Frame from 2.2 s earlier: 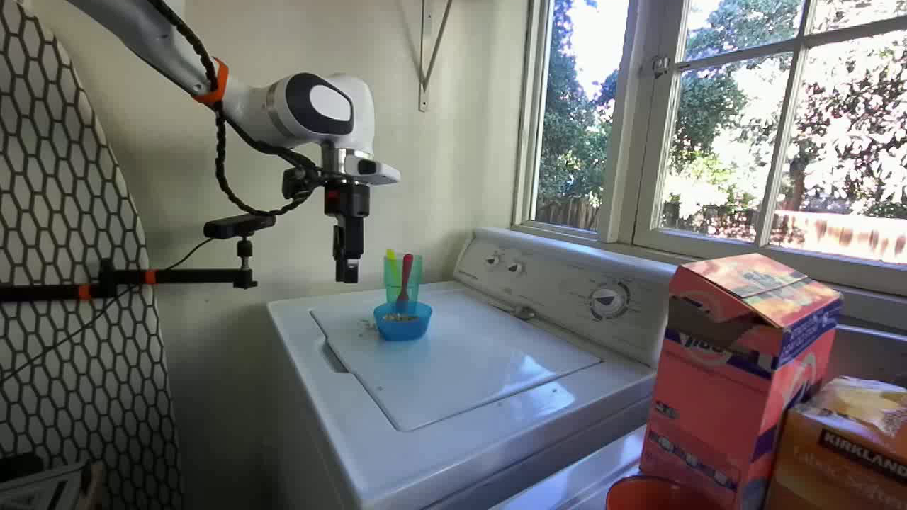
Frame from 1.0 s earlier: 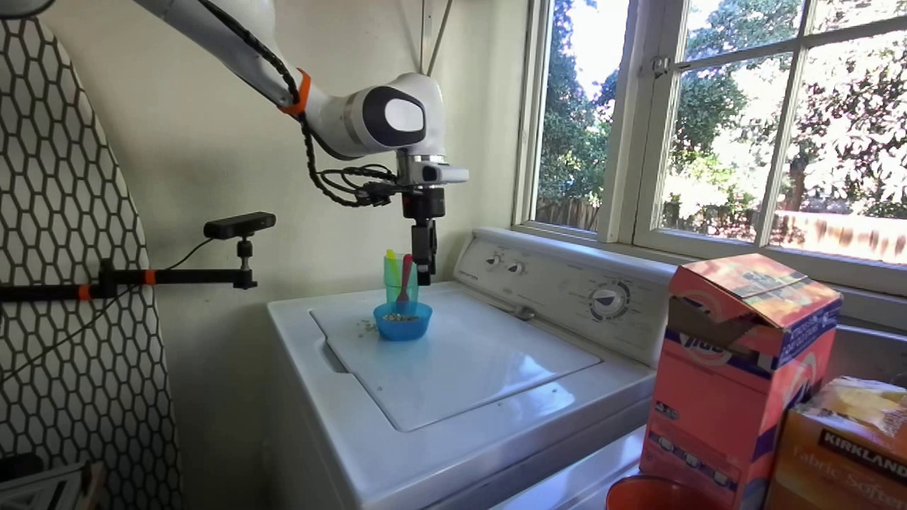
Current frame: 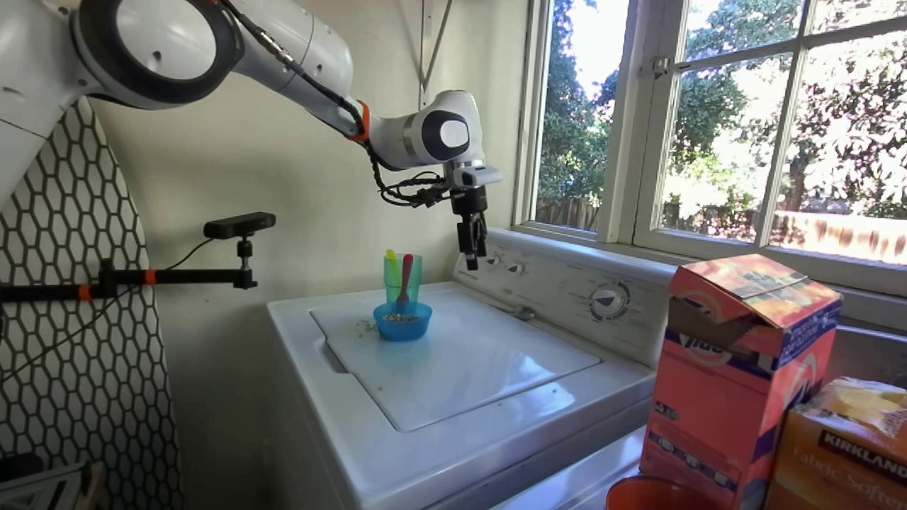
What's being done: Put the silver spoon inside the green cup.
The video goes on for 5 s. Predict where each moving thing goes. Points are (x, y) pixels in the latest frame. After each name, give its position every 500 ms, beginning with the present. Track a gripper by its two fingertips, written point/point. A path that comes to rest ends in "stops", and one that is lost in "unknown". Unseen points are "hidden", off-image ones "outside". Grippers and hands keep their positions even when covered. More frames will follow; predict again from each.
gripper: (475, 269)/(482, 257) (489, 282)/(495, 265) (502, 309)/(510, 289) (509, 314)/(518, 294) (505, 315)/(515, 299) (506, 321)/(517, 305) (509, 331)/(519, 313) (512, 313)/(520, 295) (511, 309)/(520, 293) (504, 320)/(513, 304) (506, 323)/(515, 306)

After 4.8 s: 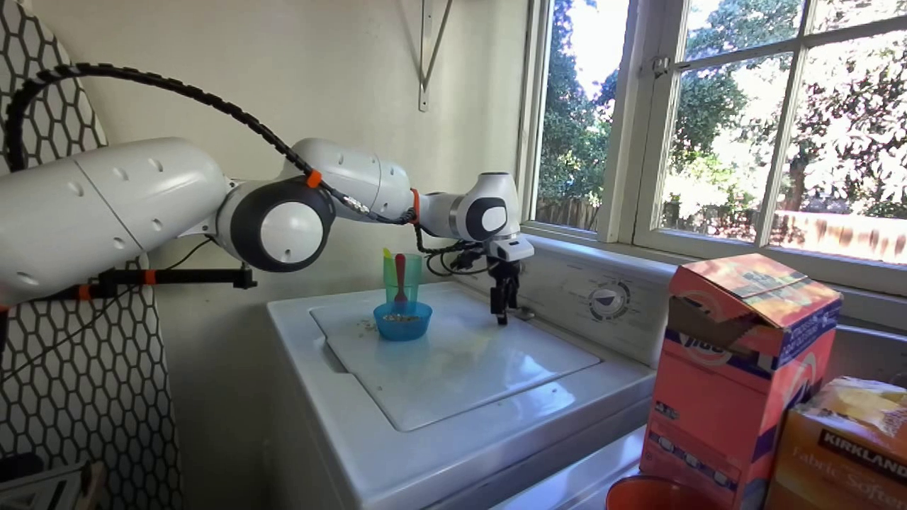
silver spoon: (516, 310) (516, 310) (516, 310) (516, 310) (516, 310) (516, 310) (513, 311) (522, 305) (524, 279) (517, 248) (512, 225)
gripper: (505, 326)/(513, 309) (508, 319)/(515, 302) (509, 316)/(517, 299) (513, 317)/(520, 299) (512, 327)/(519, 309) (518, 330)/(525, 317) (524, 325)/(527, 322) (530, 318)/(531, 317) (547, 286)/(547, 285) (539, 252)/(539, 252) (536, 222)/(536, 222)

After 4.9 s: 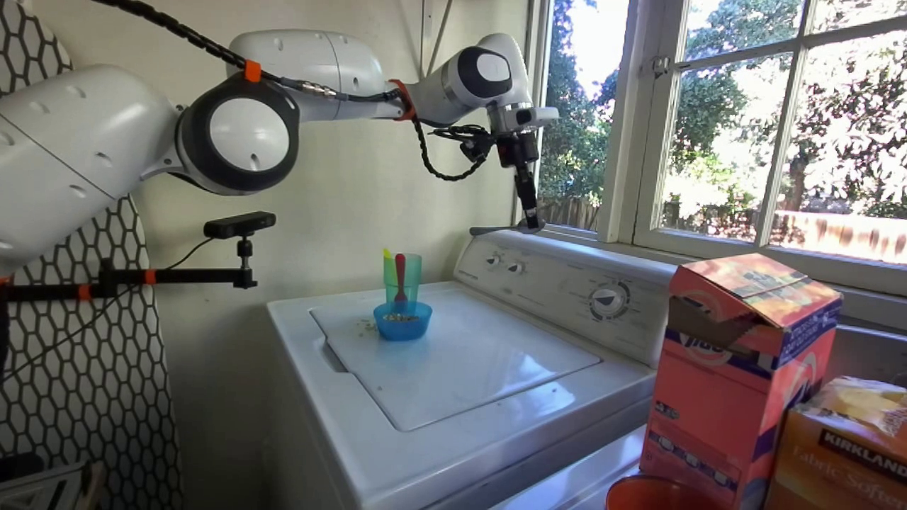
silver spoon: (512, 227) (512, 221) (490, 209) (467, 195) (450, 187) (446, 191) (443, 195) (430, 209) (415, 224) (418, 224) (415, 237)
gripper: (536, 228)/(536, 228) (537, 221)/(537, 221) (497, 188)/(497, 188) (472, 177)/(472, 178) (474, 186)/(474, 185) (465, 196)/(466, 196) (463, 192)/(463, 192) (430, 200)/(430, 200) (433, 212)/(433, 212) (436, 204)/(436, 205) (433, 214)/(433, 215)

